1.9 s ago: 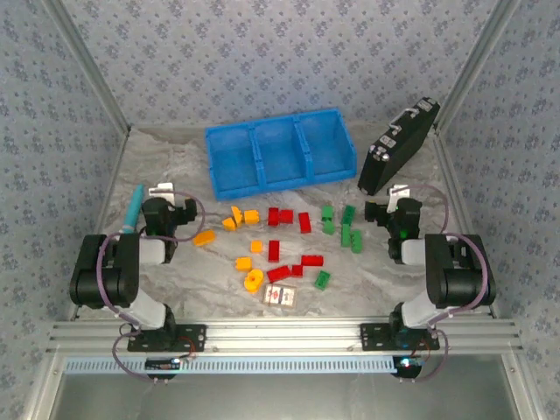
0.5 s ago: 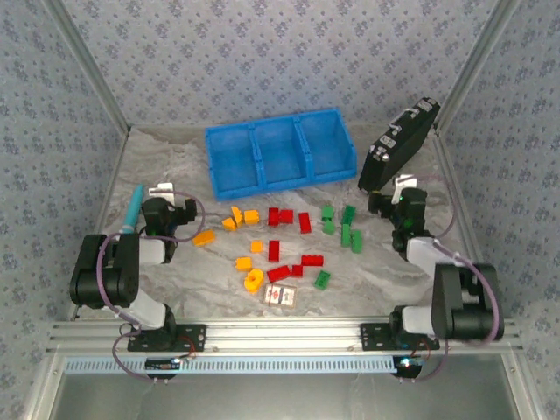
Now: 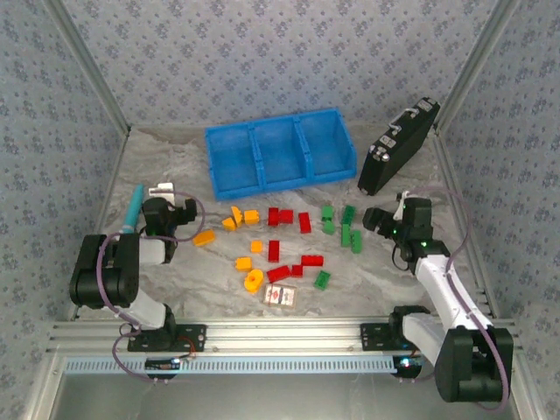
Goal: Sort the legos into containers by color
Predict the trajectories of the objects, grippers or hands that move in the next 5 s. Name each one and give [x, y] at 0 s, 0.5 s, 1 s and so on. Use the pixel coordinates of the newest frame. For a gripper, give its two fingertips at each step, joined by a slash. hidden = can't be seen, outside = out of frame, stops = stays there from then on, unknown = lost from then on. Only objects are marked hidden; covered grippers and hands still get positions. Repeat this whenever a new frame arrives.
long green lego brick: [356, 241] [356, 241] [356, 241] [356, 241] [356, 241] [361, 239] [361, 236] hidden [330, 156] [324, 161] [318, 166]
robot's left gripper: [158, 202]/[187, 199] [159, 202]/[188, 199] [169, 148]/[204, 151] [178, 165]/[212, 173] [180, 172]/[213, 183] [181, 174]/[214, 186] [181, 173]/[214, 186] [180, 170]/[212, 184] stops
robot's right gripper: [369, 214]/[395, 222] [356, 239]/[379, 248] [355, 240]/[377, 248] [356, 241]/[376, 247] [354, 239]/[371, 243] [357, 236]/[365, 238] [359, 228]/[365, 229] [346, 171]/[351, 171] [323, 151]/[329, 152] [318, 154]/[330, 155] [320, 162]/[333, 162]

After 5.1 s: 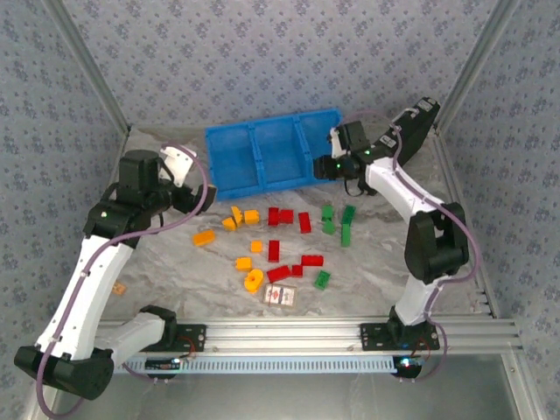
small green lego brick: [327, 213] [327, 213] [327, 213] [329, 210] [328, 194] [327, 168] stops
robot's left gripper: [177, 171]/[210, 187] [187, 172]/[219, 190] [187, 173]/[219, 191] [189, 171]/[220, 189] [188, 169]/[220, 188] [186, 167]/[218, 186] [186, 168]/[218, 187] [182, 172]/[214, 192] stops
robot's right gripper: [318, 171]/[331, 171] [317, 201]/[337, 202] [317, 209]/[335, 210] [322, 211]/[330, 211] [327, 169]/[335, 170] [325, 160]/[333, 161] [323, 163]/[336, 165] [316, 206]/[334, 206] [317, 226]/[336, 226] [321, 226]/[334, 225] [325, 222]/[335, 222]

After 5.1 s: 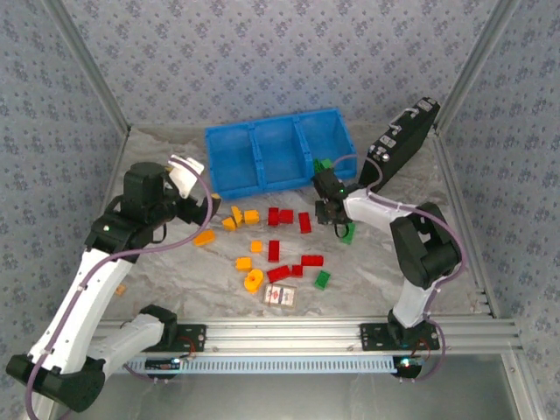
dark green lego brick: hidden [348, 213] [348, 213] [348, 213] [348, 213] [348, 212] [347, 212] [339, 188] [328, 158] [326, 158] hidden
robot's left gripper: [182, 176]/[215, 196] [184, 174]/[216, 194] [194, 170]/[223, 192] [204, 172]/[231, 198] [203, 176]/[230, 202] [201, 176]/[229, 202] [201, 177]/[228, 203] [199, 176]/[227, 201] [196, 175]/[224, 200] [193, 175]/[222, 201] [184, 182]/[214, 209]
robot's right gripper: [325, 216]/[335, 216] [324, 158]/[334, 159] [322, 151]/[333, 152] [325, 160]/[340, 161] [338, 199]/[358, 203] [342, 204]/[360, 210] [346, 205]/[354, 208] [337, 175]/[344, 176] [326, 148]/[333, 150] [323, 150]/[336, 153] [323, 167]/[340, 168]

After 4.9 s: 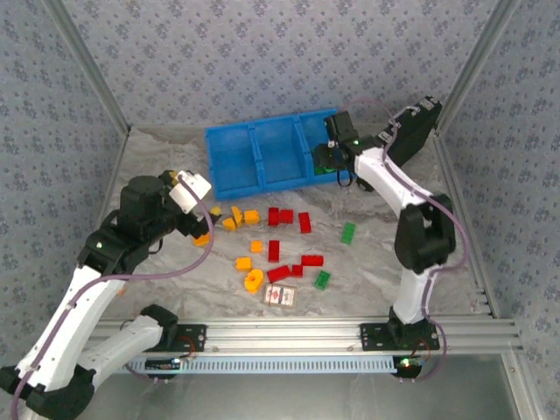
long green lego brick: [348, 233] [348, 233] [348, 233] [348, 229] [347, 208] [336, 167] [332, 161] stops
robot's left gripper: [185, 180]/[215, 207] [189, 186]/[218, 215] [197, 176]/[226, 205] [206, 170]/[234, 197] [206, 165]/[234, 191] [196, 162]/[226, 184] [195, 161]/[225, 183] [192, 165]/[223, 186] [193, 169]/[223, 190] [199, 170]/[228, 191] [202, 170]/[230, 190]
robot's right gripper: [322, 159]/[337, 160] [342, 219]/[360, 222] [343, 222]/[359, 226] [347, 227]/[358, 229] [346, 213]/[354, 215] [331, 155]/[339, 156] [327, 151]/[338, 152] [328, 160]/[341, 161] [307, 212]/[325, 209] [300, 225]/[317, 221] [305, 222]/[314, 220]

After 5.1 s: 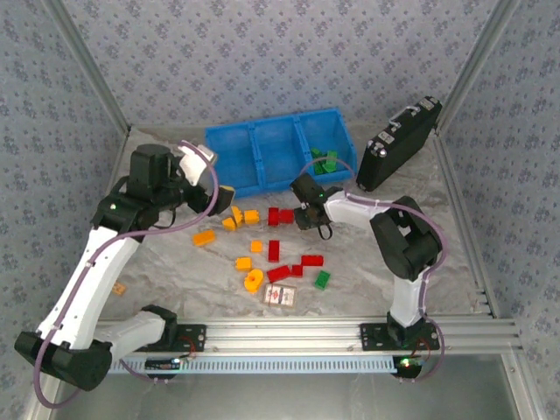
small red lego brick: [286, 216] [286, 216] [286, 216] [286, 216] [286, 216] [286, 216] [286, 216] hidden hidden hidden [289, 175]
robot's left gripper: [202, 170]/[231, 190] [198, 170]/[227, 189] [195, 170]/[224, 187] [196, 170]/[224, 187] [193, 172]/[222, 190] [191, 172]/[221, 191] [191, 172]/[221, 191] [192, 173]/[221, 192] stops
robot's right gripper: [304, 221]/[313, 218] [286, 173]/[294, 171] [281, 160]/[291, 158] [280, 171]/[293, 168] [282, 197]/[299, 196] [281, 208]/[299, 207] [279, 211]/[296, 210] [287, 217]/[296, 217] [286, 181]/[295, 180] [284, 167]/[294, 167] [282, 171]/[294, 171]

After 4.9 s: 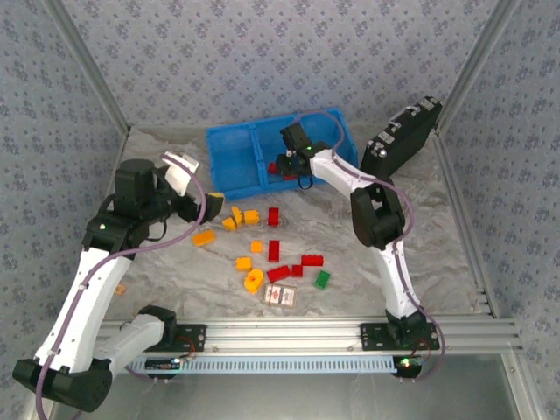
rounded red lego brick: [273, 216] [273, 216] [273, 216] hidden hidden hidden [279, 166] hidden hidden [280, 167] [280, 167]
robot's right gripper: [282, 169]/[294, 168] [274, 183]/[288, 182] [266, 210]/[282, 207] [270, 219]/[284, 216] [276, 215]/[284, 214] [282, 177]/[290, 176] [277, 163]/[287, 162] [279, 172]/[294, 170] [306, 213]/[324, 207] [313, 247]/[324, 226] [315, 265]/[318, 243]

